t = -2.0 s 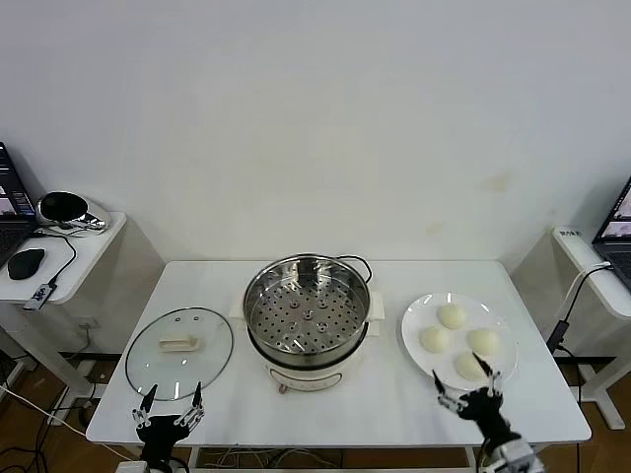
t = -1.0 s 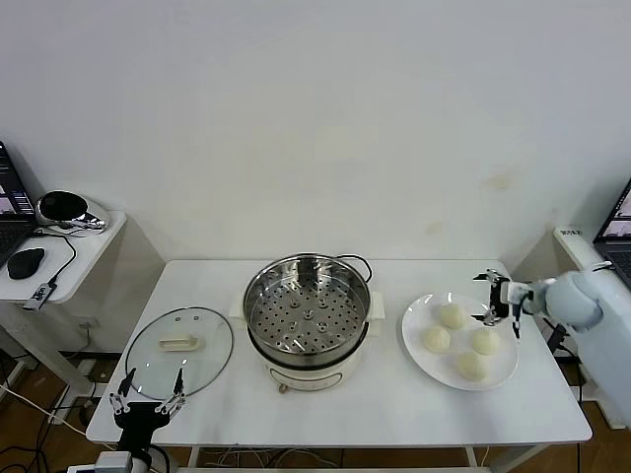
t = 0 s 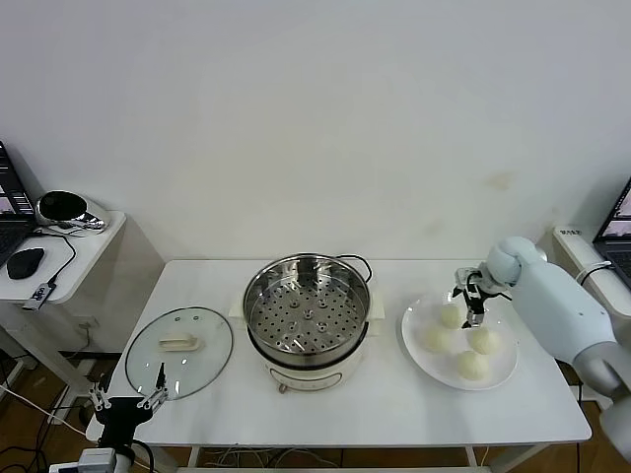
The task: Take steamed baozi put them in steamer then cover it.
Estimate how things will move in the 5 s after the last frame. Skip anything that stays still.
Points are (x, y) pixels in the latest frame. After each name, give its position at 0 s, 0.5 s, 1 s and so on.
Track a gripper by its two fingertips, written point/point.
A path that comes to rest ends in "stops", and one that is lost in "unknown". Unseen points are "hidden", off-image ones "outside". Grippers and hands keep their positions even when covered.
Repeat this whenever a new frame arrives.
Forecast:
white baozi: (452, 315) (452, 315) (439, 304) (405, 276) (371, 249) (346, 249) (325, 268) (305, 287) stops
robot's left gripper: (113, 361)/(162, 361) (111, 361)/(160, 360) (110, 360)/(160, 360) (111, 360)/(160, 360) (107, 356)/(157, 356) (102, 353)/(153, 351) (101, 354)/(151, 352) (100, 353)/(151, 351) (98, 351)/(150, 349) (100, 346)/(152, 345) (95, 346)/(148, 345)
robot's right gripper: (452, 299)/(460, 329) (451, 303)/(457, 327) (452, 302)/(457, 321) (441, 265)/(447, 285) (366, 226)/(378, 247) (302, 260)/(321, 274) (294, 277)/(317, 285) (291, 281)/(321, 289) (313, 245)/(344, 266) (390, 253)/(408, 288) (444, 292)/(457, 328)

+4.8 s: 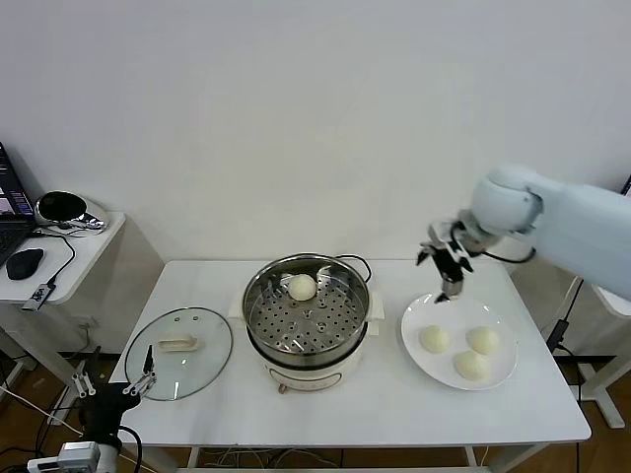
white baozi: (435, 339) (435, 339) (435, 339) (435, 338) (435, 337) (430, 300) (373, 262) (304, 278) (277, 301) (273, 309) (273, 309)
robot's left gripper: (97, 345)/(149, 344) (89, 348)/(142, 347) (81, 351)/(135, 349) (79, 352)/(133, 350) (79, 351)/(133, 349) (81, 350)/(135, 348) (83, 345)/(136, 344) (81, 348)/(135, 345) (82, 346)/(135, 343) stops
robot's right gripper: (430, 278)/(444, 314) (453, 306)/(465, 341) (438, 323)/(449, 355) (432, 324)/(441, 354) (434, 327)/(440, 350) (429, 283)/(434, 306) (360, 245)/(364, 271) (296, 271)/(298, 297) (276, 292)/(278, 317) (278, 288)/(280, 323) (331, 266)/(340, 301)

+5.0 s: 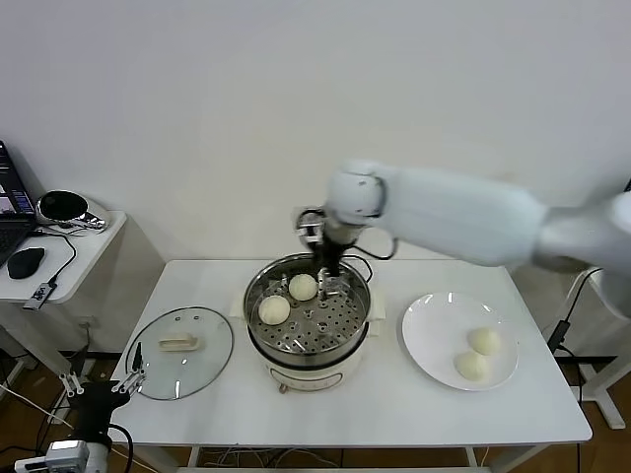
white baozi: (471, 366) (471, 366) (471, 366) (472, 365) (472, 364) (465, 352) (427, 295) (366, 267) (312, 301) (304, 330) (306, 336)
robot's right gripper: (331, 266)/(340, 301) (433, 287)/(446, 324) (475, 334)/(491, 371) (476, 349)/(490, 385) (469, 352)/(480, 383) (469, 353)/(476, 376) (441, 291)/(448, 313) (351, 249)/(364, 271) (294, 302)/(315, 319) (295, 328)/(318, 339) (291, 311)/(327, 329)

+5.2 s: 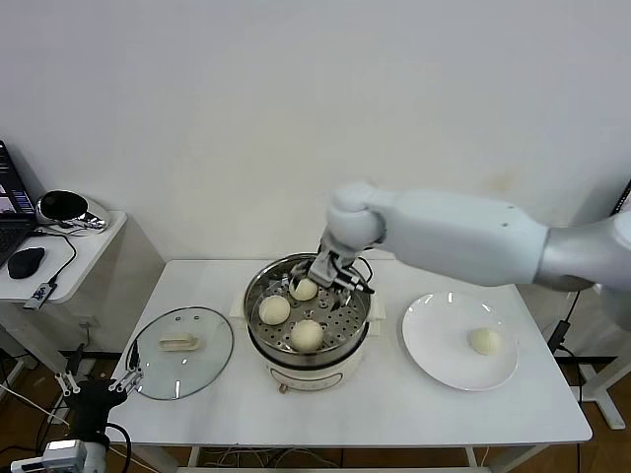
white baozi: (483, 341) (483, 341) (483, 341) (483, 341) (483, 341) (484, 339) (485, 319) (414, 272) (344, 277) (326, 301) (327, 306)
robot's left gripper: (79, 342)/(134, 339) (89, 336)/(142, 336) (96, 338)/(148, 338) (89, 340)/(142, 339) (87, 342)/(141, 341) (88, 343)/(141, 342) (86, 342)/(139, 341) (94, 338)/(146, 337) (92, 339)/(144, 337) stops
robot's right gripper: (302, 284)/(334, 308) (391, 258)/(409, 293) (461, 294)/(474, 328) (481, 314)/(491, 348) (480, 323)/(488, 355) (483, 330)/(489, 354) (482, 309)/(488, 332) (412, 255)/(416, 281) (340, 266)/(341, 293) (329, 291)/(329, 316) (334, 286)/(334, 320)

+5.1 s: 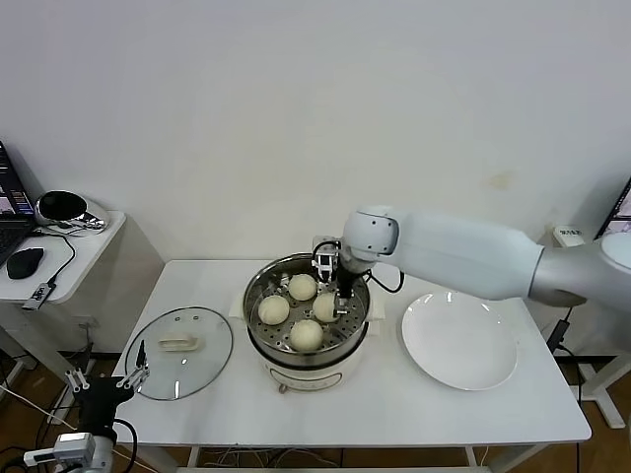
glass lid with cream handle: (179, 353) (179, 353) (179, 353) (179, 353) (179, 353) (179, 353) (179, 353) (179, 353) (179, 353) (173, 352) (144, 341)
robot's left gripper: (89, 341)/(141, 338) (91, 340)/(143, 338) (102, 346)/(153, 345) (100, 349)/(150, 355) (126, 351)/(147, 373) (153, 335)/(163, 358) (167, 320)/(175, 344) (168, 310)/(175, 333) (169, 305)/(175, 325) (171, 314)/(174, 319) (147, 307)/(148, 310)
robot's right gripper: (335, 282)/(336, 316) (352, 268)/(348, 305) (367, 237)/(345, 271) (435, 270)/(397, 290) (538, 319)/(490, 321) (583, 344)/(529, 338) (597, 356)/(542, 349) (597, 362)/(542, 354) (595, 365)/(540, 357) (592, 365)/(538, 358) (581, 357)/(528, 351)

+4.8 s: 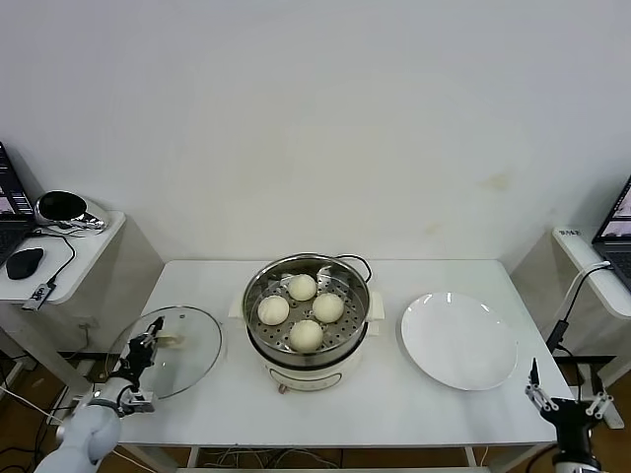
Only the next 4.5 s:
glass lid with cream handle: (164, 352) (113, 324) (172, 296) (237, 295) (285, 296) (306, 303) stops
robot's left gripper: (162, 315)/(163, 317) (106, 286)/(108, 288) (148, 250)/(150, 253) (232, 245)/(233, 248) (283, 249)/(284, 252) (301, 255)/(302, 258) (305, 258)/(305, 261) (304, 258)/(305, 265) (292, 260)/(300, 286) (226, 293)/(265, 318)
robot's right gripper: (587, 360)/(533, 354) (570, 352)/(518, 349) (550, 350)/(500, 348) (536, 347)/(487, 345) (531, 350)/(483, 348) (530, 352)/(482, 350) (528, 352)/(481, 351) (527, 353)/(480, 352) (523, 355)/(476, 354) (509, 357)/(463, 359)

